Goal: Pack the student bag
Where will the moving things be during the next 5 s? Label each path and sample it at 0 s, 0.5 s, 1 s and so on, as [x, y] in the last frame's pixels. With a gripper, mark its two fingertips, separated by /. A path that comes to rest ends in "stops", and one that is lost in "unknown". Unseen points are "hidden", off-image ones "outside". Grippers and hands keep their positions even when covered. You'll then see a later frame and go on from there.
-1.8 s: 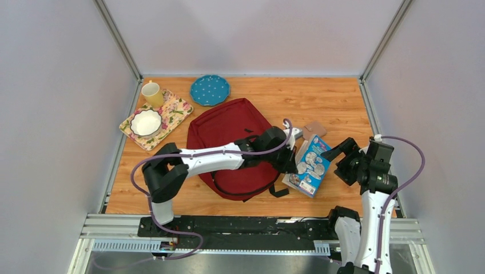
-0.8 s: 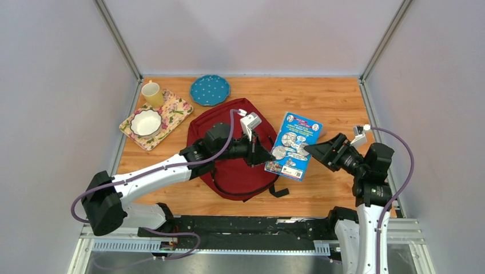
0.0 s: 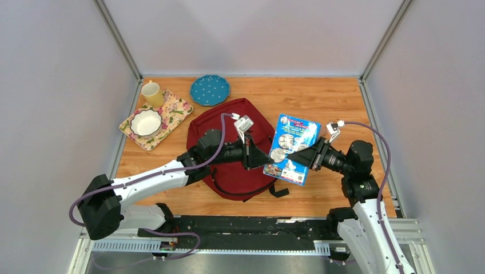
blue picture book: [293, 150] [293, 149] [283, 155] [266, 161] [250, 160] [251, 156] [252, 154] [252, 155] [252, 157] [247, 153] [245, 145]
robot's left gripper: [274, 160]/[274, 160] [266, 149]/[275, 157] [261, 136]/[268, 140] [265, 141]/[265, 141] [232, 145]/[234, 145] [234, 140]/[235, 140] [240, 138]/[241, 138] [244, 146]/[248, 147] [246, 150]/[247, 150] [239, 149]/[241, 150] [240, 143]/[240, 143]
robot's right gripper: [288, 155]/[289, 156] [289, 154]/[290, 155] [279, 159]/[279, 160] [269, 168]/[270, 167] [271, 164]/[281, 165] [263, 168]/[270, 173] [262, 162]/[263, 163] [264, 165]/[264, 165] [264, 162]/[266, 162] [274, 166]/[280, 169] [273, 162]/[276, 166]

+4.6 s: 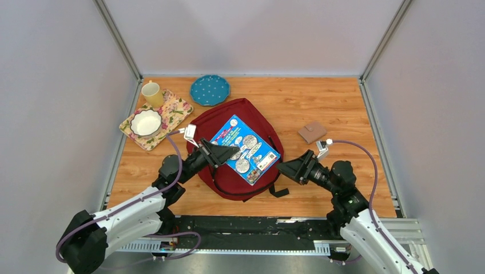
blue picture book: [244, 150] [245, 144] [239, 146] [238, 147] [241, 148] [248, 148] [273, 149] [298, 150] [313, 151] [310, 152] [309, 155]
robot's left gripper: [238, 146]/[239, 147] [240, 141]/[240, 141] [232, 143]/[233, 143] [231, 145]/[232, 145] [236, 146]/[236, 145] [240, 151]/[243, 148] [255, 163]/[265, 169] [257, 177]/[263, 188] [257, 180]/[262, 191] [257, 183]/[257, 183] [259, 166]/[259, 166]
robot's right gripper: [275, 166]/[279, 170] [270, 161]/[273, 165] [270, 160]/[275, 162] [267, 160]/[273, 163] [256, 155]/[259, 157] [263, 157]/[264, 157] [308, 152]/[311, 154] [319, 159]/[322, 161] [316, 161]/[319, 163] [313, 162]/[317, 164] [314, 165]/[317, 167]

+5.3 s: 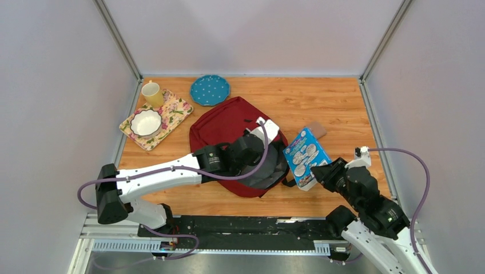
blue picture book: [307, 158] [275, 170] [260, 164] [242, 144] [239, 141] hidden hidden hidden hidden hidden hidden
robot's left gripper: [256, 143]/[256, 143] [248, 139]/[248, 139] [253, 141]/[253, 141] [251, 143]/[251, 143] [249, 144]/[249, 144] [249, 145]/[249, 145] [250, 146]/[250, 146] [248, 152]/[248, 152] [244, 160]/[256, 170] [202, 175]/[219, 177] [198, 177]/[214, 173]
robot's right gripper: [312, 169]/[315, 170] [286, 177]/[288, 179] [267, 167]/[268, 169] [254, 145]/[255, 148] [249, 144]/[256, 151] [249, 154]/[253, 158] [243, 148]/[244, 150] [248, 147]/[256, 152] [292, 147]/[304, 155] [283, 143]/[297, 148] [280, 147]/[294, 152]

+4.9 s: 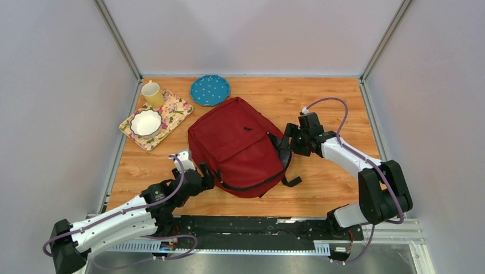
robot's left gripper: [197, 178]/[214, 175] [201, 174]/[214, 168] [213, 172]/[214, 171] [211, 165]/[211, 165] [214, 164]/[214, 164] [211, 164]/[214, 164] [208, 165]/[214, 162] [214, 164]/[214, 164] stops
robot's right gripper: [280, 147]/[294, 151] [279, 154]/[292, 158] [283, 155]/[283, 155] [298, 161]/[298, 161] [290, 157]/[306, 159] [256, 166]/[269, 165] [235, 178]/[247, 176] [228, 177]/[238, 175] [218, 173]/[225, 172] stops

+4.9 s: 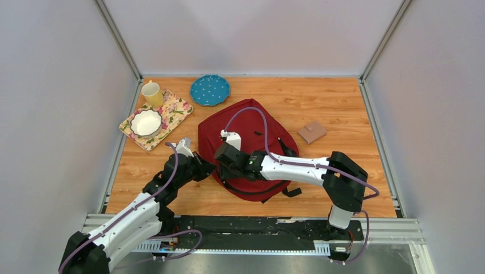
robot's left gripper: [216, 166]/[216, 166] [216, 166]/[216, 166] [216, 166]/[216, 166] [217, 167]/[217, 167] [218, 168]/[218, 168] [218, 169]/[218, 169] [216, 170]/[216, 170] [212, 167]/[212, 167] [208, 180]/[215, 174] [217, 186]/[224, 180] [222, 182]/[224, 181]
robot's right gripper: [221, 172]/[227, 171] [223, 171]/[223, 171] [226, 178]/[226, 178] [224, 178]/[224, 178] [227, 191]/[227, 191] [231, 193]/[231, 193] [240, 195]/[240, 195] [244, 198]/[244, 198] [236, 190]/[236, 190] [238, 195]/[238, 195] [237, 196]/[237, 196]

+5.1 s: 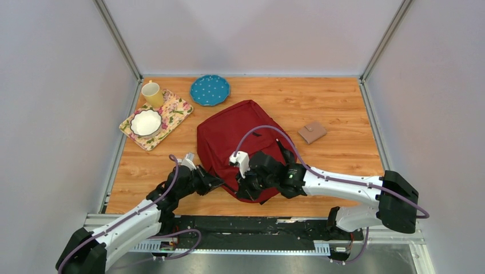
red backpack: [246, 151] [245, 152] [242, 153] [240, 154] stops
robot's left gripper: [223, 181]/[223, 181] [215, 173]/[215, 173] [209, 174]/[209, 174] [204, 176]/[210, 173] [199, 179]/[208, 172] [200, 181]/[209, 174] [210, 185]/[222, 181] [220, 187]/[225, 185] [220, 185]/[220, 185] [214, 186]/[214, 186] [209, 185]/[209, 185]
robot's right gripper: [237, 197]/[237, 197] [235, 194]/[235, 194] [244, 195]/[244, 195] [243, 196]/[243, 196] [242, 194]/[242, 194] [238, 194]/[238, 194] [238, 193]/[238, 193] [240, 193]/[240, 193] [246, 193]/[246, 193] [253, 187]/[253, 187] [261, 182]/[261, 182]

